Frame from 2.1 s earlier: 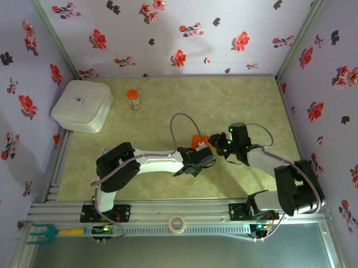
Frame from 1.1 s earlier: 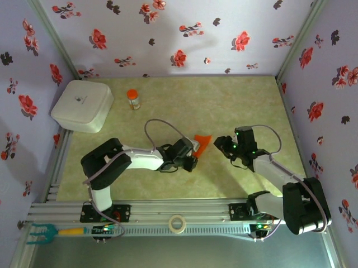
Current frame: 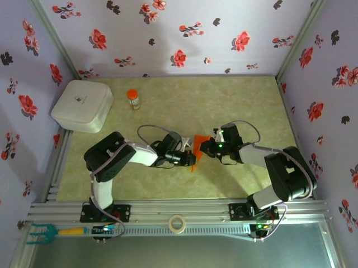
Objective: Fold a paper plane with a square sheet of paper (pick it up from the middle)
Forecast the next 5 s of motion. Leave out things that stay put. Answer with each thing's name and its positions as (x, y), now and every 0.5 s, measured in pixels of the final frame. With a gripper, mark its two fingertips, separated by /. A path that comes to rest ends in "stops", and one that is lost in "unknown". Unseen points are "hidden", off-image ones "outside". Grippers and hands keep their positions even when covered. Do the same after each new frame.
robot's left gripper: (197, 162)/(197, 162) (197, 161)/(197, 161) (196, 161)/(196, 161) (196, 161)/(196, 161) (196, 161)/(196, 161) (195, 162)/(196, 161) (196, 163)/(196, 163) (194, 167)/(195, 167) (193, 169)/(194, 169) (192, 171)/(192, 171) (191, 172)/(192, 172)

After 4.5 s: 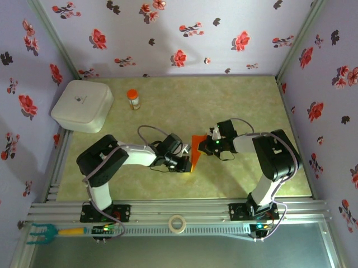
robot's left gripper: (192, 171)/(192, 171) (192, 172)/(192, 172) (190, 170)/(190, 170) (202, 156)/(202, 156) (202, 158)/(202, 158) (200, 162)/(200, 162) (196, 167)/(196, 167) (189, 175)/(189, 175) (195, 154)/(195, 154) (198, 156)/(198, 156) (195, 160)/(195, 160)
robot's right gripper: (198, 150)/(199, 150) (198, 150)/(199, 150) (199, 149)/(199, 150) (199, 149)/(199, 149) (199, 149)/(199, 149) (199, 149)/(199, 149) (199, 149)/(199, 149) (199, 149)/(199, 149) (199, 149)/(199, 149) (199, 149)/(199, 149) (202, 143)/(202, 143)

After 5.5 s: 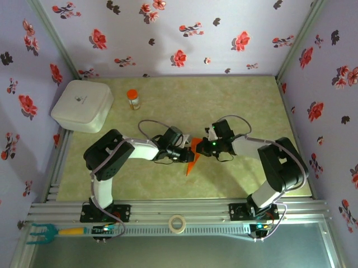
robot's right gripper: (196, 151)/(196, 151) (196, 152)/(197, 152) (201, 147)/(202, 148) (196, 148)/(196, 148) (204, 142)/(204, 142) (210, 133)/(210, 133) (196, 144)/(197, 144) (206, 139)/(207, 139) (199, 139)/(200, 139) (202, 143)/(202, 143) (206, 135)/(207, 136)

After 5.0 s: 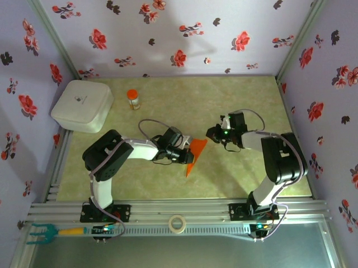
robot's left gripper: (194, 162)/(194, 162) (194, 162)/(194, 162) (193, 162)/(193, 162) (190, 162)/(190, 162) (197, 155)/(197, 155) (201, 159)/(201, 159) (199, 161)/(199, 161) (194, 167)/(194, 167) (186, 167)/(186, 167) (181, 152)/(183, 152) (182, 154)/(184, 153)
robot's right gripper: (205, 135)/(206, 135) (201, 144)/(201, 144) (201, 144)/(201, 144) (201, 144)/(201, 144) (201, 144)/(201, 144) (201, 144)/(201, 144) (201, 144)/(202, 144) (201, 144)/(202, 144) (201, 144)/(201, 144) (201, 138)/(203, 139) (204, 145)/(206, 147)

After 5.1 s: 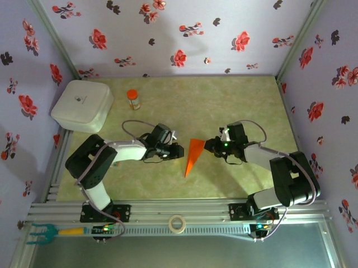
orange folded paper: (194, 154) (194, 154) (194, 154) (194, 154) (194, 154) (194, 154) (194, 154) (194, 153) (195, 153) (195, 152) (182, 148)
robot's left gripper: (182, 155)/(184, 154) (184, 156)/(187, 155) (183, 157)/(186, 156) (182, 158)/(185, 157) (183, 157)/(186, 157) (183, 158)/(186, 157) (187, 158)/(190, 158) (187, 161)/(190, 161) (189, 163)/(192, 162) (192, 163)/(192, 163) (180, 150)/(180, 150)
robot's right gripper: (204, 147)/(206, 149) (202, 152)/(205, 154) (204, 156)/(207, 158) (204, 155)/(207, 157) (203, 155)/(206, 158) (203, 153)/(206, 155) (199, 155)/(202, 157) (198, 156)/(201, 158) (197, 158)/(199, 160) (197, 158)/(200, 160) (202, 154)/(205, 156)

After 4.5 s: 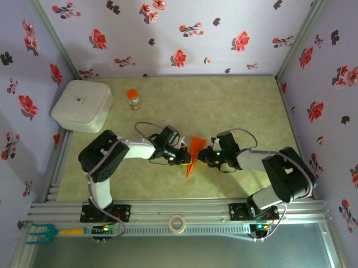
orange folded paper: (195, 152) (182, 148) (174, 144) (173, 144) (174, 145) (175, 146) stops
robot's left gripper: (192, 163)/(192, 163) (181, 150)/(181, 150) (172, 151)/(172, 151) (170, 151)/(170, 151) (172, 152)/(172, 152) (174, 154)/(174, 154) (173, 156)/(174, 156) (173, 157)/(174, 157) (173, 157)/(175, 158) stops
robot's right gripper: (197, 158)/(200, 160) (202, 154)/(205, 156) (203, 151)/(206, 153) (203, 152)/(206, 154) (202, 151)/(206, 153) stops

